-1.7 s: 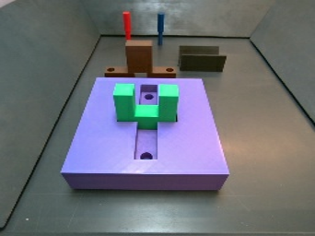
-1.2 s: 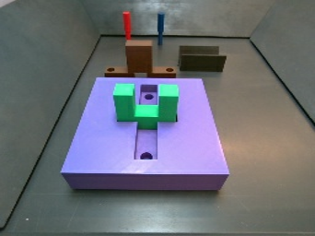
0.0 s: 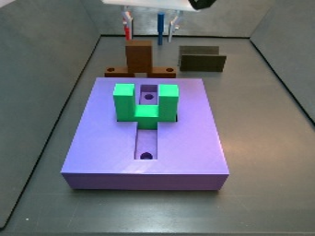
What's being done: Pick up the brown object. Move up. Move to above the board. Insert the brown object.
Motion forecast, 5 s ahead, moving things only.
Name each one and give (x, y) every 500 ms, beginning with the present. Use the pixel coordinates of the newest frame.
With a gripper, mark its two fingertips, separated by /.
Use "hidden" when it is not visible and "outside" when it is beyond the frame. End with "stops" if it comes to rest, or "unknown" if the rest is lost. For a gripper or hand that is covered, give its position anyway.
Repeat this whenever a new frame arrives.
brown T-shaped block: (140, 63) (140, 63) (140, 63) (140, 63) (139, 62) (139, 62) (138, 59) (138, 53) (138, 48) hidden hidden
gripper: (168, 40)/(132, 37) (156, 42)/(120, 38) (155, 43)/(119, 40) (155, 52)/(120, 49) (155, 57)/(121, 55) (145, 56)/(130, 55) (146, 56)/(130, 55) (145, 53)/(130, 53) (146, 41)/(130, 41) outside outside

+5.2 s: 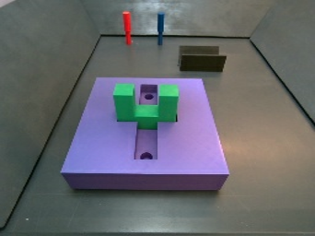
brown T-shaped block: hidden hidden (194, 1) (175, 6) (155, 20) (152, 44) (150, 63) (148, 78) (149, 89) (148, 94) (146, 98)
gripper: outside outside outside outside outside (149, 12)/(144, 2) (148, 37)/(149, 26) (146, 56)/(148, 45) (148, 70)/(150, 58) (149, 74)/(152, 61) (145, 77)/(148, 63)

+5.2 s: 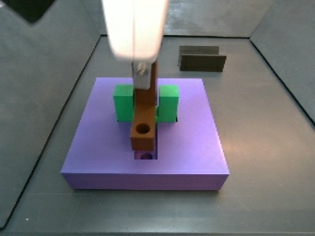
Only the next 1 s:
brown T-shaped block: (145, 100) (141, 109) (144, 109)
gripper: (142, 80)/(144, 67) (138, 90)/(140, 76) (139, 90)/(141, 76)

